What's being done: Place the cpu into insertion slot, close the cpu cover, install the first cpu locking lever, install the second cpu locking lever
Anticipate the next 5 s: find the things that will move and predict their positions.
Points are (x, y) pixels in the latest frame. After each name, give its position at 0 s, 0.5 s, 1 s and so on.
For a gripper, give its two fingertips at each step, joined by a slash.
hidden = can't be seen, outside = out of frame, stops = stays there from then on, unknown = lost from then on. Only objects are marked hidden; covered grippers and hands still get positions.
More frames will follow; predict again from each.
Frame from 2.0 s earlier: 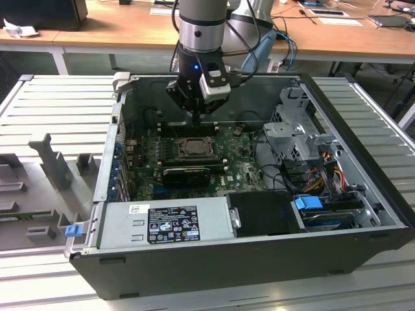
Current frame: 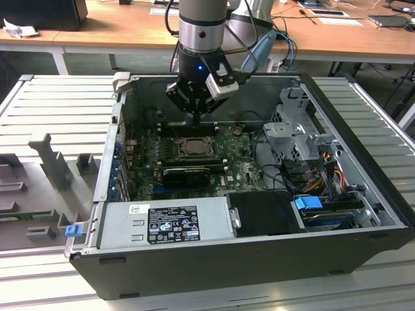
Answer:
gripper: (196, 127)/(196, 127) (196, 127)/(196, 127) (196, 127)/(196, 127) (192, 128)/(192, 128) (189, 128)/(188, 128) (180, 128)/(180, 128) (171, 129)/(171, 129) (163, 130)/(162, 130) (162, 127)/(162, 127) (162, 125)/(161, 125) (165, 124)/(165, 124)

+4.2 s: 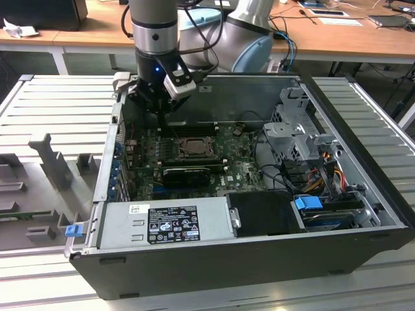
metal CPU locking lever: (174, 132) (179, 132) (184, 132) (188, 132) (193, 132) stops
gripper: (162, 126)/(162, 126) (162, 124)/(162, 124) (169, 124)/(168, 124) (178, 124)/(178, 124) (187, 124)/(187, 124) (187, 124)/(187, 124) (189, 125)/(189, 125) (189, 128)/(189, 128) stops

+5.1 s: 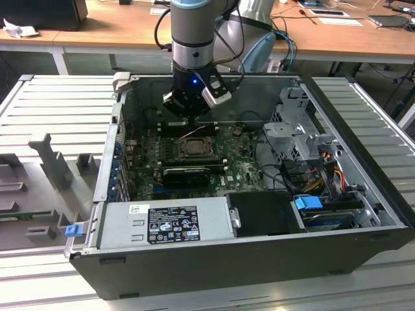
gripper: (191, 128)/(191, 128) (192, 128)/(192, 128) (193, 128)/(192, 128) (195, 129)/(195, 129) (197, 129)/(197, 129) (199, 130)/(199, 130) (199, 132)/(199, 132) (200, 134)/(200, 134) stops

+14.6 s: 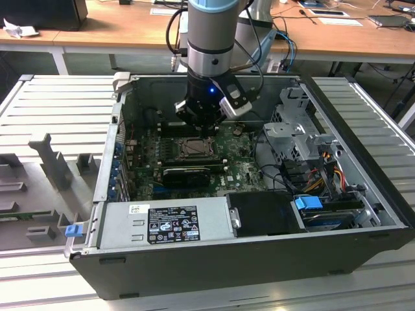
gripper: (204, 137)/(203, 137) (204, 138)/(203, 138) (204, 139)/(204, 139) (204, 140)/(204, 140) (203, 141)/(203, 141) (203, 141)/(203, 141) (203, 142)/(203, 142) (203, 144)/(203, 144) stops

